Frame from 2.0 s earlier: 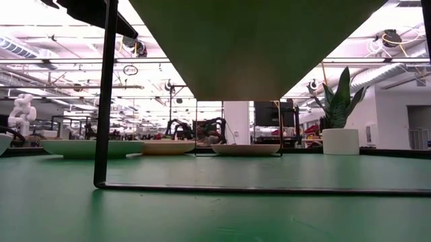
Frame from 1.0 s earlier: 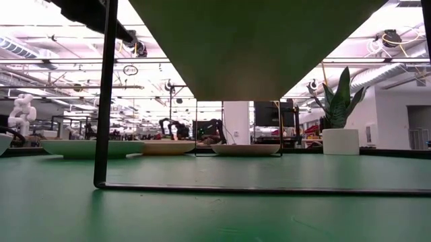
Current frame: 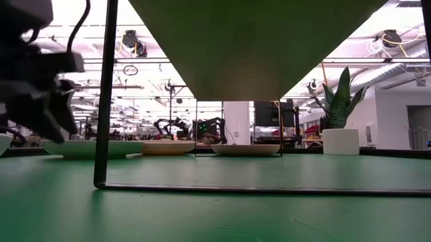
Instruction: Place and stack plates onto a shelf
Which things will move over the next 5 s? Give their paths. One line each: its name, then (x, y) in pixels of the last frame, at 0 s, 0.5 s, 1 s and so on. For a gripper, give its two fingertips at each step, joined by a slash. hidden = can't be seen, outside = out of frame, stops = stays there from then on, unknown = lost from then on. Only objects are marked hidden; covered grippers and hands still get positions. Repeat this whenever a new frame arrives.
green plate: (93, 148) (91, 148) (98, 126) (113, 89) (130, 44) (143, 22) hidden hidden hidden hidden hidden
robot's left gripper: (77, 134)/(63, 142) (73, 145)/(65, 152) (80, 139)/(79, 140) (101, 85)/(101, 85) (113, 26)/(112, 26) outside outside outside outside outside outside

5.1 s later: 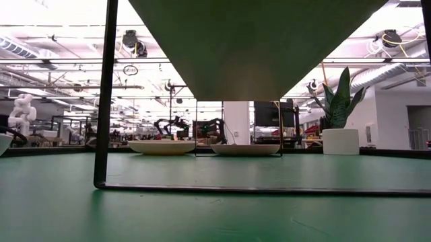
purple plate: hidden hidden hidden hidden hidden hidden hidden hidden (411, 79) (387, 28) hidden
robot's right gripper: outside outside outside outside outside outside outside outside outside outside (345, 2)/(345, 2)

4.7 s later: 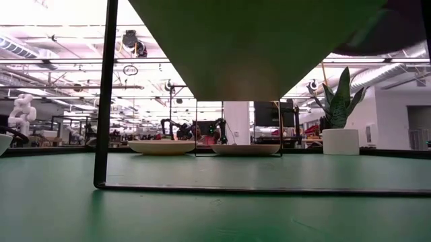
robot's right gripper: outside (301, 1)/(301, 1) (256, 28)/(256, 28) (251, 49)/(251, 49) (249, 40)/(249, 40) (250, 35)/(245, 38) outside outside outside outside outside

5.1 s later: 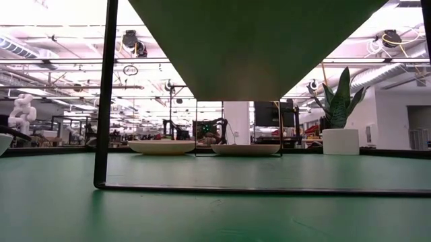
pale blue plate: (4, 143) (7, 146) (9, 149) (12, 152) (78, 57) (118, 1) hidden hidden hidden hidden hidden
robot's left gripper: outside outside outside outside outside outside outside outside outside outside (183, 11)/(176, 7)
robot's right gripper: outside outside outside outside outside outside outside outside outside outside (319, 47)/(313, 47)

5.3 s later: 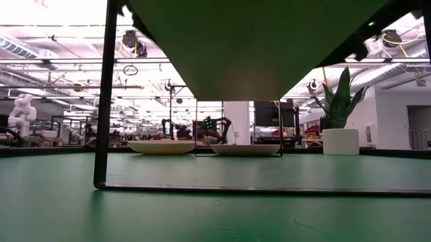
pink plate: (246, 149) (246, 149) (246, 149) (246, 149) (249, 146) (261, 131) hidden hidden hidden hidden hidden
robot's left gripper: (181, 55)/(177, 55) (170, 79)/(167, 79) (167, 80)/(164, 80) (170, 78)/(168, 79) (171, 78)/(168, 79) (171, 78)/(167, 79) (162, 82)/(157, 84) (159, 87)/(156, 89) (153, 92)/(150, 95) (132, 115)/(129, 119) (125, 121)/(122, 125)
robot's right gripper: (300, 65)/(298, 62) (288, 100)/(286, 97) (286, 129)/(282, 124) (281, 145)/(276, 139) (279, 148)/(276, 144) (278, 143)/(277, 142) (276, 102)/(276, 102) (278, 63)/(278, 63) (266, 15)/(266, 15) (262, 17)/(262, 17) (259, 25)/(259, 25)

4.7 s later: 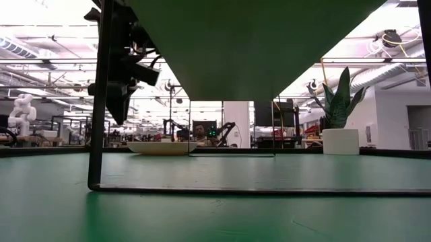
yellow plate: (162, 147) (162, 147) (162, 147) (162, 147) (162, 147) (162, 147) (162, 147) (162, 147) (162, 147) (148, 132) (145, 68)
robot's left gripper: (125, 121)/(121, 125) (126, 120)/(123, 124) (121, 121)/(119, 125) (127, 124)/(126, 127) (129, 123)/(129, 127) (121, 126)/(121, 129) (140, 128)/(135, 129) (147, 137)/(139, 144) (136, 146)/(132, 151) (137, 138)/(137, 139) (137, 74)/(137, 74)
robot's right gripper: (261, 23)/(261, 23) (256, 19)/(256, 19) (252, 28)/(251, 28) (247, 23)/(246, 23) (248, 31)/(245, 32) (248, 9)/(244, 12) (262, 3)/(258, 6) (266, 1)/(262, 3) outside outside outside

